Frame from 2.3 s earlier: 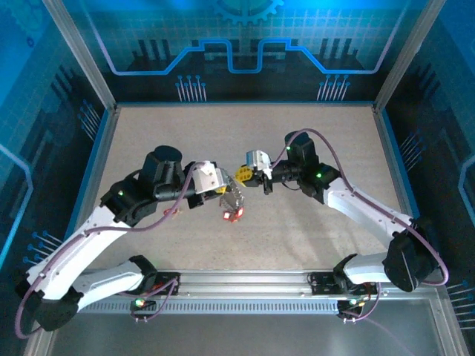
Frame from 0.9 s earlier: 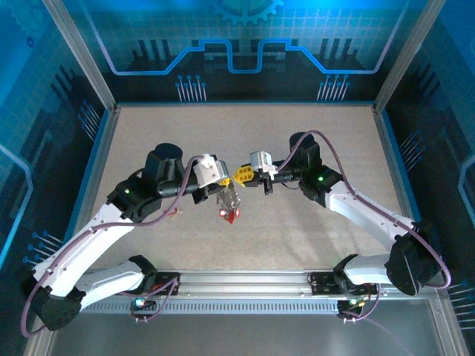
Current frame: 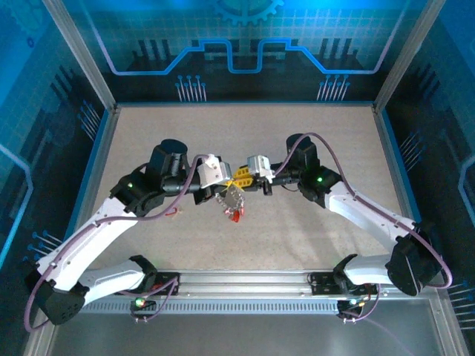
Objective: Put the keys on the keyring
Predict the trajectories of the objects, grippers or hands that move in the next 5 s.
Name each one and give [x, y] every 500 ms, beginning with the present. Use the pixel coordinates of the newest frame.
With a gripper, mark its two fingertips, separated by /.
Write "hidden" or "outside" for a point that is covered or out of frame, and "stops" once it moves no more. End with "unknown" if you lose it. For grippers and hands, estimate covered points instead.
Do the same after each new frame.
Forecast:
key with dark green tag: [225, 191] [228, 186] [225, 190] [233, 185] [226, 185] [227, 186] [230, 186] [225, 191] stops
robot's left gripper: [230, 182]/[230, 183] [225, 184]/[225, 184] [226, 185]/[226, 186] [218, 176]/[219, 180] [224, 173]/[226, 178] [226, 171]/[228, 180] [218, 180]/[221, 189] [222, 178]/[224, 186] [226, 181]/[227, 185] [226, 183]/[226, 183] [222, 185]/[222, 185]

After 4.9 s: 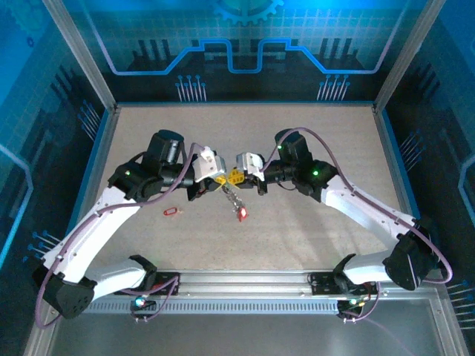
large metal keyring with tagged keys: [233, 197] [224, 201] [229, 200] [223, 199] [225, 198] [227, 197] stops

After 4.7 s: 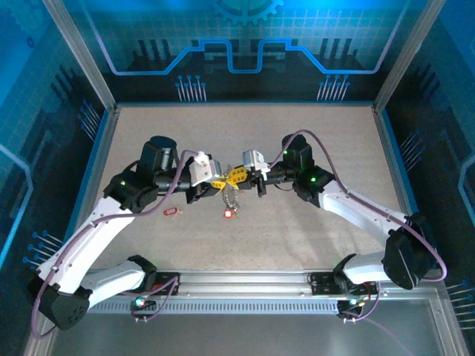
large metal keyring with tagged keys: [231, 193] [226, 197] [222, 188] [190, 169] [149, 161] [143, 155] [137, 158] [138, 158] [142, 158] [139, 160] [145, 158]
key with dark green tag: [226, 185] [225, 185] [221, 176] [183, 160] hidden hidden hidden hidden hidden hidden [135, 154]
robot's left gripper: [223, 180]/[224, 187] [225, 182]/[225, 183] [215, 178]/[215, 179] [182, 155]/[182, 155] [141, 143]/[141, 143] [129, 143]/[130, 143] stops
robot's right gripper: [228, 180]/[228, 180] [228, 180]/[228, 180] [231, 185]/[232, 170] [213, 216]/[211, 202] [186, 222]/[184, 209] [174, 225]/[173, 213] [179, 221]/[179, 210] [178, 216]/[179, 207] [178, 213]/[179, 207] [177, 212]/[177, 209] [173, 214]/[175, 207]

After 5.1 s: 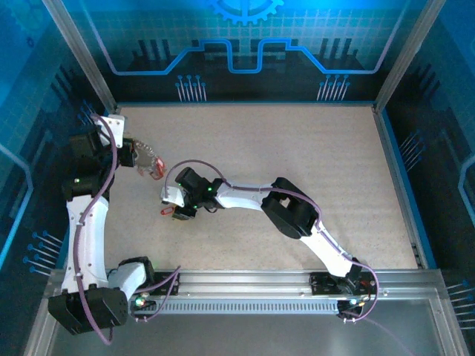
large metal keyring with tagged keys: [146, 157] [150, 158] [154, 159] [158, 160] [191, 175] [206, 182] [201, 180] [203, 180] [203, 180] [201, 181] [198, 180]
key with red tag: [168, 212] hidden hidden hidden hidden [234, 179] [248, 204] [249, 211] stops
key with dark green tag: [135, 154] [140, 155] [144, 156] [149, 158] [182, 171] [199, 177] [197, 173] [197, 171] [195, 172] [194, 174] [191, 175]
robot's left gripper: [130, 142]/[130, 142] [130, 142]/[131, 142] [132, 142]/[132, 142] [145, 147]/[145, 147] [180, 159]/[180, 159] [200, 169]/[200, 169] [197, 167]/[198, 167] [196, 165]/[196, 165] [195, 165]/[196, 165] [194, 167]/[194, 167] [191, 166]/[191, 166]
robot's right gripper: [173, 214]/[175, 207] [175, 210]/[175, 209] [174, 208]/[174, 208] [191, 196]/[191, 196] [217, 172]/[217, 172] [232, 170]/[232, 170] [254, 201]/[254, 201] [253, 206]/[253, 206] [249, 202]/[250, 202] [249, 204]/[253, 200] [237, 192]/[244, 190]

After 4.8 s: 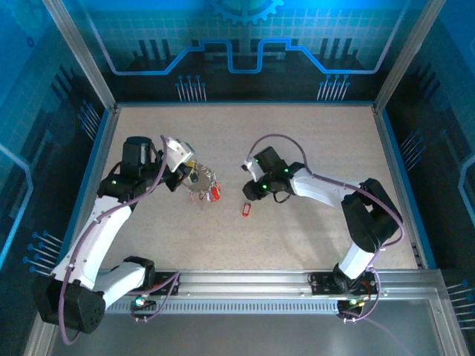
large metal keyring with tagged keys: [200, 181] [194, 178] [196, 181] [196, 180] [193, 179] [195, 179] [183, 175] [171, 171] [181, 174] [174, 173] [175, 172]
key with dark green tag: [194, 176] [188, 173] [189, 174] [189, 173] [186, 171] [188, 172] [178, 169] [168, 165] [171, 169] stops
robot's left gripper: [193, 167]/[193, 167] [189, 165]/[189, 165] [188, 165]/[188, 165] [188, 165]/[188, 165] [187, 164]/[187, 165] [187, 165]/[187, 165] [186, 165]/[186, 165] [169, 160]/[170, 160] stops
robot's right gripper: [246, 194]/[252, 190] [245, 202]/[253, 200] [244, 203]/[252, 201] [248, 203]/[254, 201] [250, 204]/[256, 202] [247, 204]/[250, 203] [243, 204]/[248, 203] [232, 205]/[237, 203] [236, 205]/[240, 202] [237, 203]/[239, 201] [238, 201]/[240, 200]

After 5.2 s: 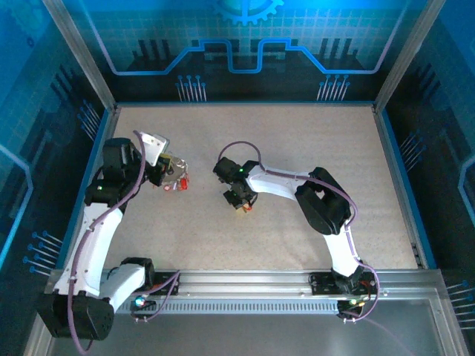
large metal keyring with tagged keys: [174, 171] [174, 173] [176, 174] [185, 178] [199, 187] [210, 189] stops
key with red tag: [246, 208] [247, 208] [248, 208] [246, 201] [234, 182] [222, 170] [215, 170] [213, 175] stops
key with dark green tag: [170, 169] [169, 168] [170, 167] [181, 169] [196, 178] [203, 184] stops
robot's left gripper: [169, 160]/[169, 160] [169, 160]/[169, 161] [169, 160]/[169, 161] [175, 162]/[175, 162] [195, 176]/[195, 176] [205, 176]/[205, 176] stops
robot's right gripper: [237, 202]/[241, 200] [240, 199]/[242, 197] [241, 198]/[241, 198] [248, 189]/[248, 189] [234, 177]/[234, 177] [219, 166]/[219, 166] [215, 166]/[216, 166] [211, 168]/[211, 168] stops

